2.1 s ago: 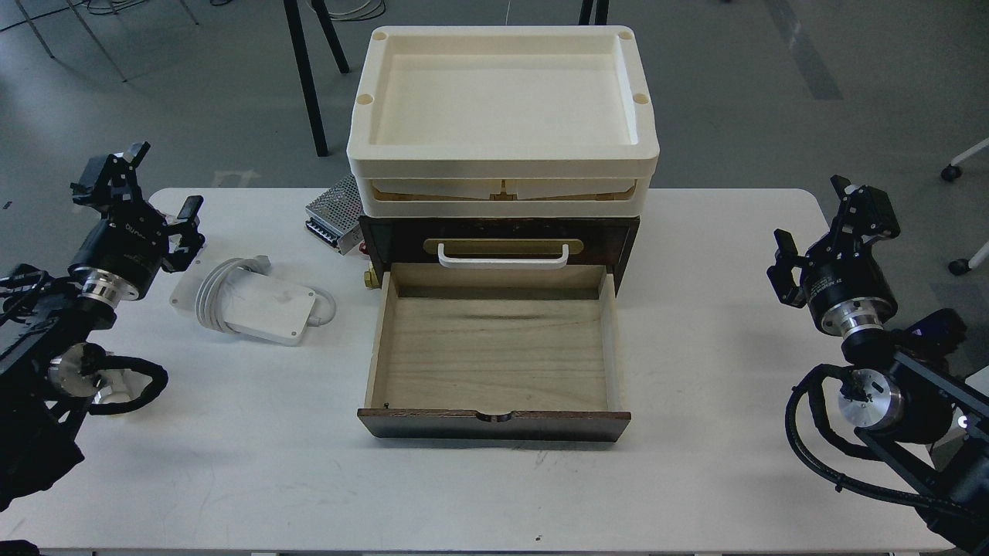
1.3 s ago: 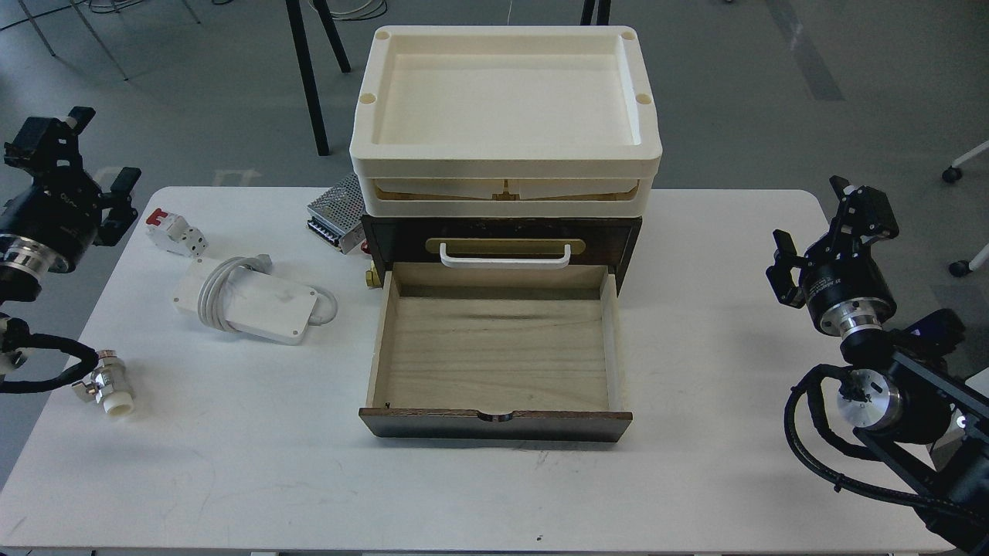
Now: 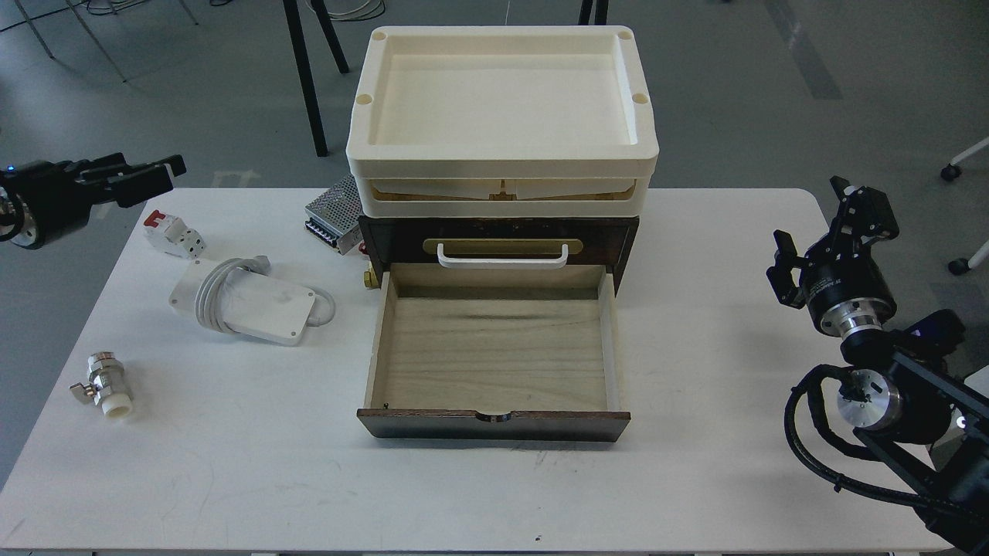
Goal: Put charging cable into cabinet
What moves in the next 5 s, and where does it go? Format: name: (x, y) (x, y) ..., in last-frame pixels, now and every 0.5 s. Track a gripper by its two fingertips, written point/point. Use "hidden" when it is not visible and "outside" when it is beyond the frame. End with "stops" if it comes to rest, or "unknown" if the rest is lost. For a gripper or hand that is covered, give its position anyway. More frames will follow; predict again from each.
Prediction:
white power strip with coiled cable: (252, 301) (252, 301) (252, 301) (252, 301) (249, 300) (207, 282) (90, 237) (38, 44) hidden hidden (552, 110)
robot's left gripper: (174, 150)/(119, 152) (232, 242)/(178, 224) (246, 279)/(192, 263) (234, 283)/(192, 273) (218, 289)/(216, 289) (203, 275)/(203, 275) (68, 240)/(68, 240) outside outside outside (525, 53)/(524, 53)

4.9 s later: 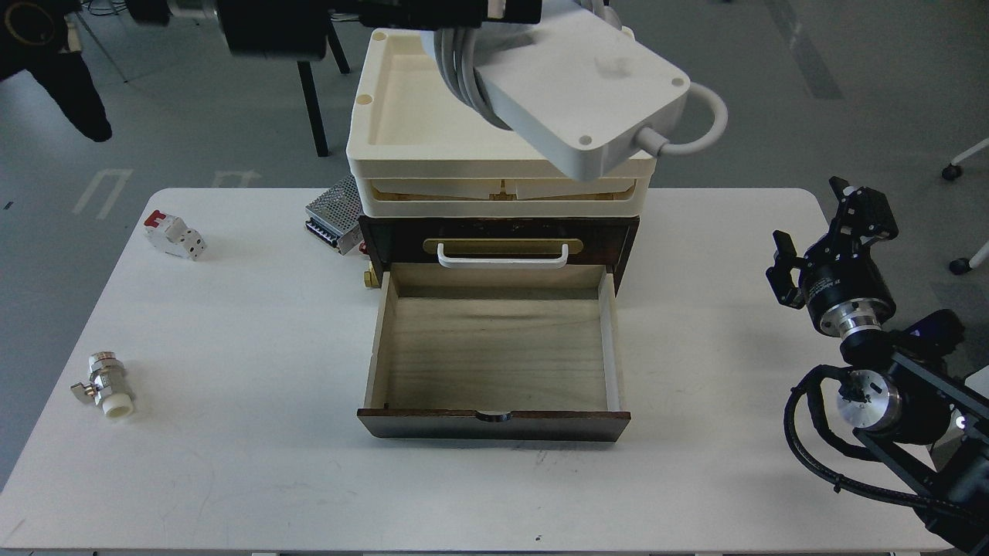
white power strip with coiled cable: (559, 77) (522, 252) (508, 334) (507, 335) (499, 335) (493, 345) (484, 335) (488, 332) (488, 349) stops
robot's left gripper: outside (500, 203)/(499, 203) (485, 294)/(484, 294) (486, 310)/(485, 310) (480, 310)/(478, 310) (487, 322)/(468, 320) (492, 333)/(469, 324) (498, 334)/(476, 316) (491, 343)/(469, 323) (484, 330)/(463, 310) (445, 305)/(421, 283)

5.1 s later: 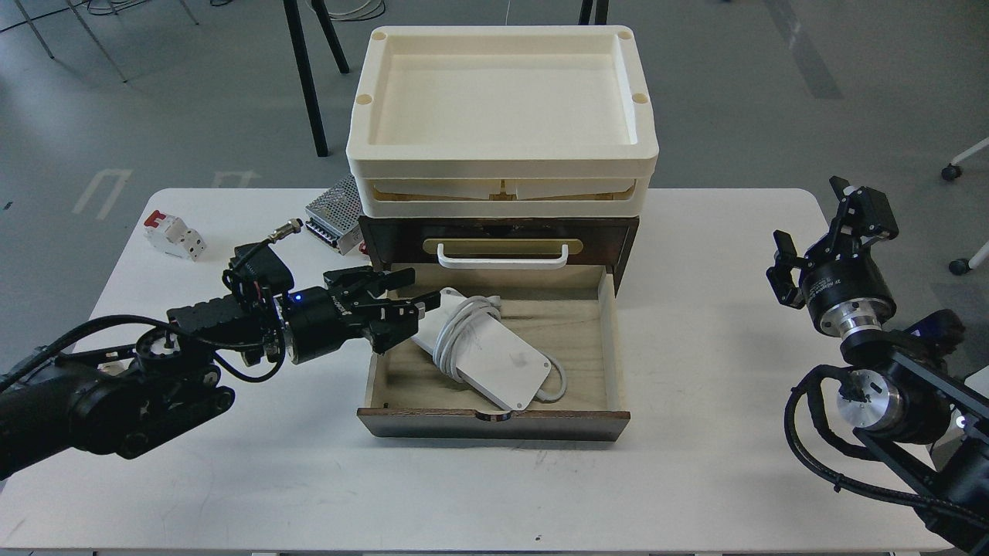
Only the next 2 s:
robot's left gripper: (438, 297)/(413, 276) (315, 251)/(283, 254) (210, 176)/(216, 218) (175, 169)/(209, 220) (199, 196)/(232, 246)
robot's right gripper: (837, 183)/(784, 231) (829, 183)/(778, 232) (803, 178)/(757, 227) (817, 172)/(768, 221) (834, 177)/(779, 224)

